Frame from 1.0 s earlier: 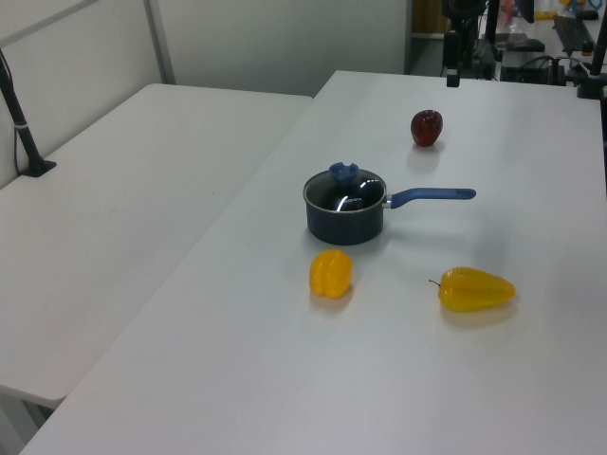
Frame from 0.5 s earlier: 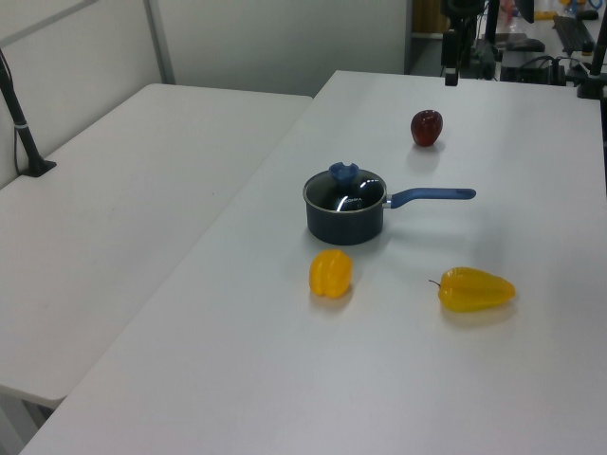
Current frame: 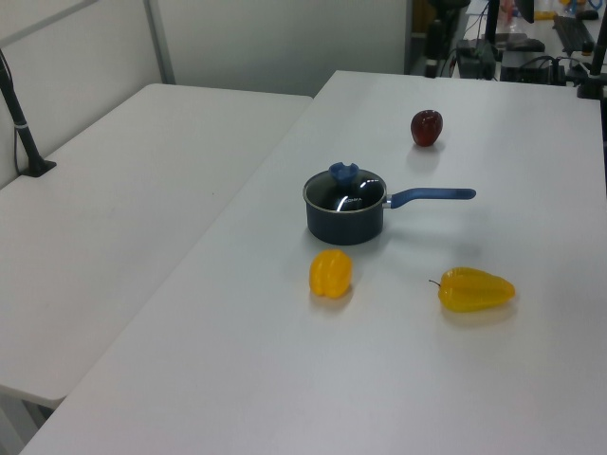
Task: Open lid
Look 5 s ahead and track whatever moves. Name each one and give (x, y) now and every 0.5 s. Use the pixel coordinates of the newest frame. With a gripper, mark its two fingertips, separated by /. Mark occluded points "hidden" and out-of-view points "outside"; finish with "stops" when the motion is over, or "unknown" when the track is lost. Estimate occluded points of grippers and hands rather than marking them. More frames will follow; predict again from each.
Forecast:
glass lid with blue knob: (344, 189) (344, 189) (344, 189) (344, 189) (344, 189) (344, 186) (345, 172) (382, 141) (413, 156) (412, 171) (407, 178)
gripper: (440, 60)/(429, 77) (378, 112)/(367, 131) (355, 147)/(345, 167) (352, 162)/(342, 182) (347, 166)/(338, 183) (343, 168)/(337, 180) (345, 151)/(338, 163) (387, 117)/(377, 127) (419, 135)/(408, 145) (412, 156)/(402, 166) (409, 158)/(398, 170)

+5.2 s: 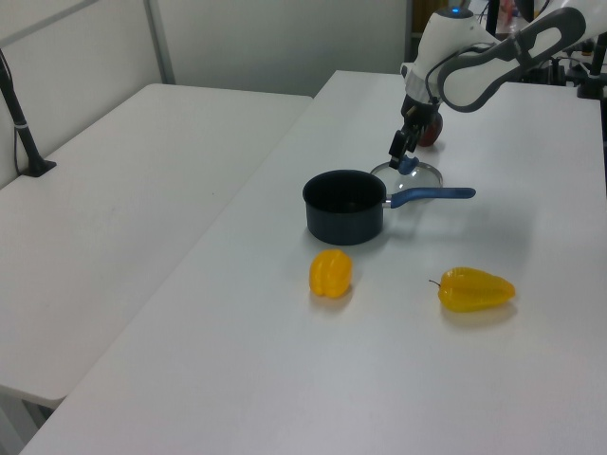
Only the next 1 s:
gripper: (409, 151)/(394, 166) (413, 117)/(399, 136) (462, 79)/(452, 101)

